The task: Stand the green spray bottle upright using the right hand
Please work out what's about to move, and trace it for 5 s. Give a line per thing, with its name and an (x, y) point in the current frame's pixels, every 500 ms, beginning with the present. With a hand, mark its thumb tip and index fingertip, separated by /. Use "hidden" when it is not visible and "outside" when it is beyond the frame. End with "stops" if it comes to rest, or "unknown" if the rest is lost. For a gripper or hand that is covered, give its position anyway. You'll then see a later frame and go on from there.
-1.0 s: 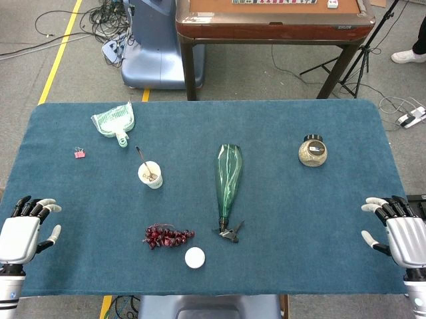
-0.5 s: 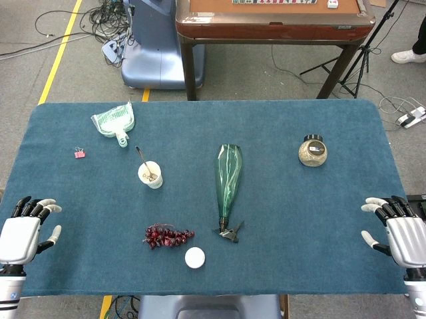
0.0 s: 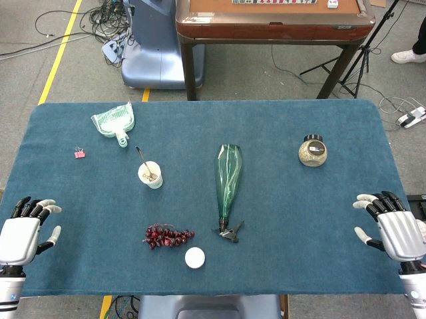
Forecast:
left robot hand: (59, 227)/(61, 210) (60, 227)/(62, 210) (58, 228)/(60, 211) (54, 229)/(56, 212) (52, 230)/(53, 212) (47, 231)/(49, 213) (50, 230)/(52, 213) (51, 230)/(52, 213) (46, 233)/(47, 215) (41, 234)/(42, 217) (38, 235)/(38, 218)
right robot hand: (356, 229)/(353, 205) (328, 209)/(315, 197) (290, 193)/(273, 187) (251, 182)/(235, 175) (234, 173)/(220, 166) (230, 167)/(216, 158) (244, 170)/(230, 155) (242, 186)/(223, 167) (228, 205)/(206, 190) (218, 206)/(199, 196) (215, 204)/(198, 196)

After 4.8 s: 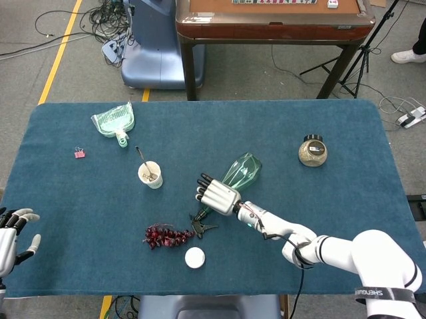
green spray bottle: (231, 186) (232, 183) (235, 179) (241, 177) (242, 177) (236, 178) (234, 182) (237, 185) stops
left robot hand: (38, 235)/(39, 218) (38, 235)/(38, 218) (39, 235)/(40, 218) (42, 234)/(43, 217) (43, 234)/(44, 216) (42, 235)/(43, 217) (43, 235)/(44, 217) (43, 235)/(44, 217) (44, 234)/(45, 216) (44, 232)/(46, 214) (49, 228)/(51, 211)
right robot hand: (216, 205)/(197, 197) (215, 202)/(199, 193) (218, 196)/(205, 182) (230, 184)/(222, 166) (237, 175)/(233, 156) (234, 174)/(230, 154) (233, 183)/(228, 162) (237, 187)/(231, 159) (242, 189)/(237, 148) (258, 196)/(253, 148) (309, 209)/(309, 161)

